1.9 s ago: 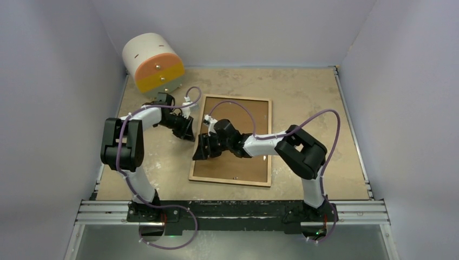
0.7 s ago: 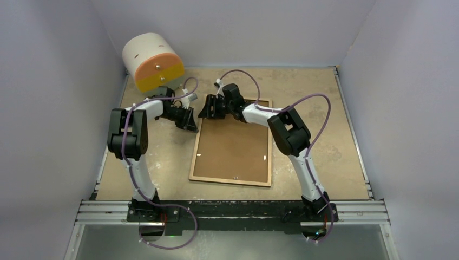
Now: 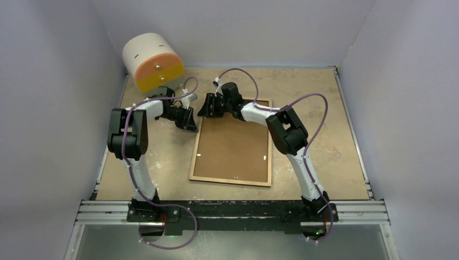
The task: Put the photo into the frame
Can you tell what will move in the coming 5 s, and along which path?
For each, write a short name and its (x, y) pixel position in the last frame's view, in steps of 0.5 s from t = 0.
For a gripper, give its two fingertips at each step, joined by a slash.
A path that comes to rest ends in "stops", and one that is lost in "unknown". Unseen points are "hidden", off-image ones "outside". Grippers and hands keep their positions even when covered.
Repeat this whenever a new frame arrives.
robot's left gripper: (197, 130)/(198, 131) (197, 130)/(198, 131) (197, 130)/(198, 131) (197, 130)/(198, 131) (196, 130)/(198, 131) (190, 130)/(192, 131) (194, 145)/(196, 148) (219, 166)/(219, 171) (215, 157)/(216, 167) (174, 124)/(179, 131) (173, 134)/(178, 140)
robot's right gripper: (198, 115)/(205, 116) (197, 115)/(203, 115) (197, 111)/(203, 112) (199, 114)/(205, 114) (198, 117)/(203, 117) (222, 92)/(234, 96) (263, 101)/(276, 110) (228, 90)/(241, 96) (211, 97)/(225, 100) (272, 107)/(287, 117) (274, 127)/(288, 138)

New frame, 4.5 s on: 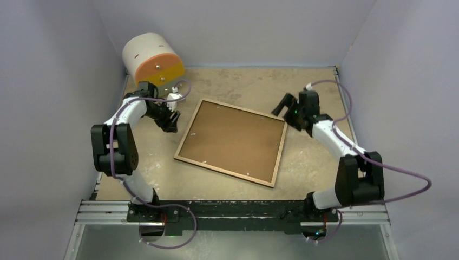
robot's left gripper: (172, 124)/(178, 131) (174, 135)/(179, 140) (182, 151)/(184, 157) (182, 140)/(186, 144) (186, 144)/(187, 145) stops
robot's right gripper: (273, 111)/(288, 122) (273, 128)/(287, 139) (270, 111)/(282, 122) (244, 108)/(257, 114) (202, 139)/(213, 143) (189, 147)/(198, 149) (186, 144)/(195, 146) (188, 142)/(196, 144) (185, 141)/(192, 143) (184, 141)/(191, 143) (199, 125)/(209, 129)

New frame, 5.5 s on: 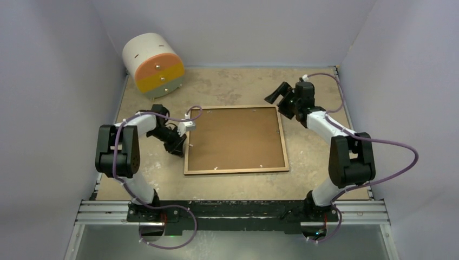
wooden picture frame: (235, 139) (237, 137) (229, 134) (226, 131) (225, 131) (234, 135) (239, 136) stops
robot's left gripper: (183, 154)/(183, 156) (189, 158)/(190, 160) (201, 177)/(201, 182) (190, 138)/(192, 146) (161, 122)/(165, 125) (182, 137)/(184, 141) (190, 143)/(193, 146) (193, 142)/(195, 144) stops
robot's right gripper: (265, 99)/(277, 109) (269, 107)/(281, 117) (232, 89)/(245, 94) (258, 79)/(273, 87) (261, 121)/(276, 129) (262, 119)/(276, 128) (240, 117)/(253, 123) (207, 139)/(218, 144) (197, 145)/(207, 148) (195, 143)/(204, 146) (195, 143)/(203, 145)

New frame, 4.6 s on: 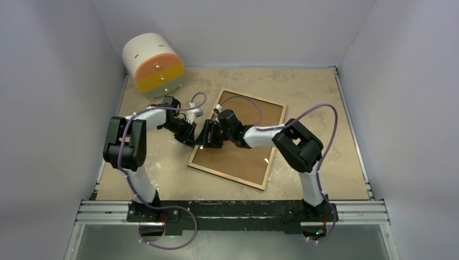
wooden picture frame: (240, 136) (240, 136) (241, 136) (245, 137) (248, 137) stops
robot's left gripper: (194, 145)/(195, 146) (194, 146)/(195, 146) (194, 146)/(195, 146) (200, 149)/(201, 150) (207, 152)/(208, 153) (208, 152)/(209, 153) (208, 152)/(209, 153) (209, 153)/(210, 153) (209, 153)/(210, 153) (209, 153)/(210, 153) (206, 135)/(208, 137)
robot's right gripper: (195, 143)/(204, 145) (194, 142)/(202, 145) (194, 142)/(202, 145) (205, 145)/(214, 150) (204, 148)/(213, 154) (205, 149)/(213, 154) (204, 149)/(212, 153) (207, 150)/(216, 154) (206, 150)/(215, 155) (207, 150)/(215, 155) (222, 125)/(230, 131)

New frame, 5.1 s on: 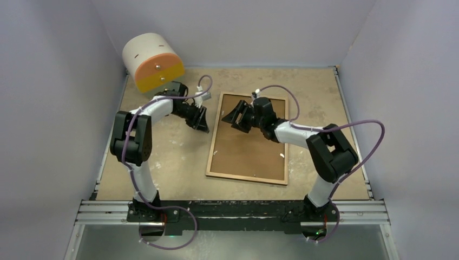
robot's left gripper: (206, 129)/(209, 131) (212, 123)/(215, 124) stops
robot's right gripper: (222, 120)/(231, 125) (221, 107)/(230, 111) (219, 105)/(226, 109) (219, 107)/(226, 111) (218, 108)/(225, 112) (216, 108)/(222, 113) (216, 109)/(222, 114) (221, 109)/(228, 114) (219, 107)/(226, 112) stops

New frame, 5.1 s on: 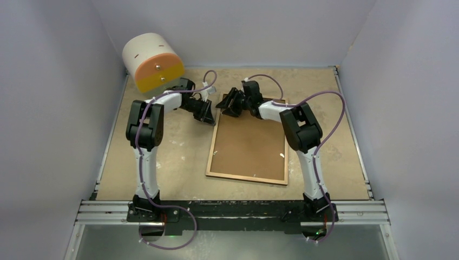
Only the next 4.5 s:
robot's right gripper: (216, 107)/(222, 112) (216, 107)/(222, 113) (217, 105)/(224, 110) (243, 95)/(251, 101) (246, 94)/(253, 99) (245, 93)/(251, 98) (245, 93)/(250, 98) (246, 94)/(252, 100) (246, 93)/(251, 98) (243, 92)/(248, 98)

